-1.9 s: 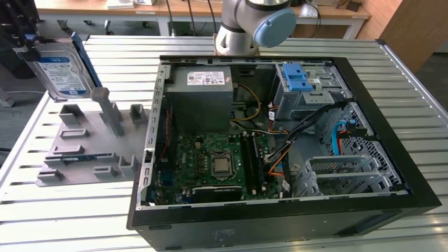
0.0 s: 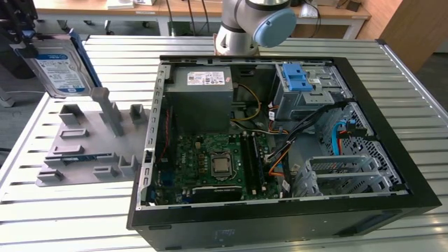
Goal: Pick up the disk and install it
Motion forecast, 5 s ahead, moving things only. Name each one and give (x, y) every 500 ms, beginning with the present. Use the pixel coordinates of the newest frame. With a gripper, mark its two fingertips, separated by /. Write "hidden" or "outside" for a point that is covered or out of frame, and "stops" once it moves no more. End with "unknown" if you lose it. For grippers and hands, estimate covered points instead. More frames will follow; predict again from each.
hard disk in blue caddy: (60, 66) (58, 63) (57, 61) (55, 59) (54, 57) (53, 55) (52, 53) (51, 51) (50, 49) (49, 47) (48, 45)
gripper: (39, 52)/(34, 60) (38, 49)/(32, 58) (35, 45)/(29, 54) (33, 43)/(27, 51) (32, 40)/(25, 49) (30, 38)/(24, 47) (29, 36)/(22, 44) (27, 33)/(20, 42) (25, 31)/(18, 39) (24, 28)/(16, 37) (22, 26)/(15, 34)

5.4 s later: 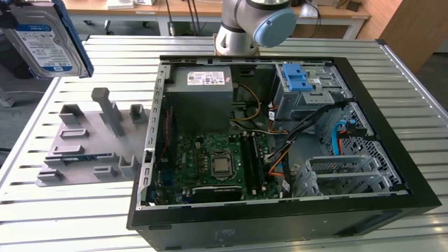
hard disk in blue caddy: (48, 43) (47, 41) (45, 40) (44, 38) (43, 36) (42, 34) (41, 32) (39, 29) (38, 28) (37, 26) (36, 23)
gripper: (20, 23)/(13, 31) (18, 21)/(11, 29) (17, 18)/(9, 26) (15, 16)/(8, 24) (14, 13)/(6, 21) (12, 11)/(4, 19) (10, 9)/(2, 17) (8, 6)/(0, 14) (6, 3)/outside outside outside

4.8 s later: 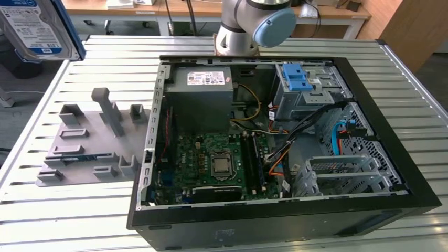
hard disk in blue caddy: (36, 24) (35, 22) (33, 19) (33, 18) (32, 16) (31, 14) (30, 12) (29, 12) (28, 13) (25, 18) (26, 20)

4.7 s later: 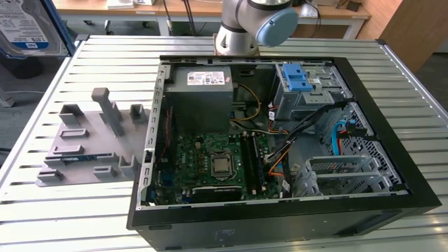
hard disk in blue caddy: (23, 20) (27, 20) (31, 21) (35, 22) (41, 23) (48, 23) (55, 23) (61, 23) (66, 24) (71, 24) (77, 24)

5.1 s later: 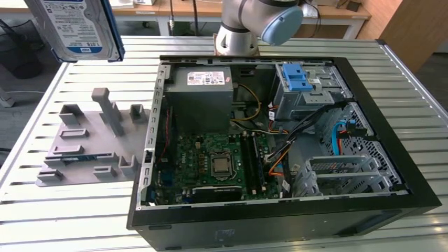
hard disk in blue caddy: (78, 24) (83, 24) (87, 24) (91, 24) (94, 24) (100, 24) (105, 24) (109, 24) (114, 24) (118, 24) (122, 24)
gripper: outside outside outside outside outside outside/(63, 0) outside/(68, 0) outside/(74, 0) outside/(79, 0) outside/(84, 0) outside/(89, 0)

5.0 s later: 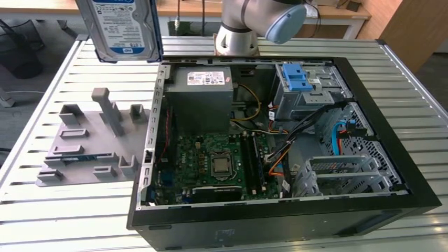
hard disk in blue caddy: (122, 24) (127, 24) (131, 25) (136, 25) (140, 25) (145, 25) (149, 25) (154, 25) (158, 25) (162, 25) (167, 25)
gripper: outside/(89, 0) outside/(94, 1) outside/(99, 1) outside/(105, 1) outside/(110, 1) outside/(116, 1) outside/(122, 1) outside/(127, 1) outside/(132, 1) outside/(137, 1) outside/(142, 1)

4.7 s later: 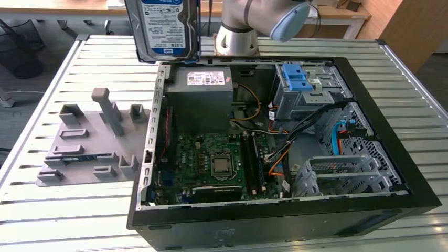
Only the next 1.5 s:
hard disk in blue caddy: (164, 25) (168, 25) (173, 25) (177, 25)
gripper: outside/(139, 1) outside/(144, 1) outside/(149, 1) outside/(154, 1)

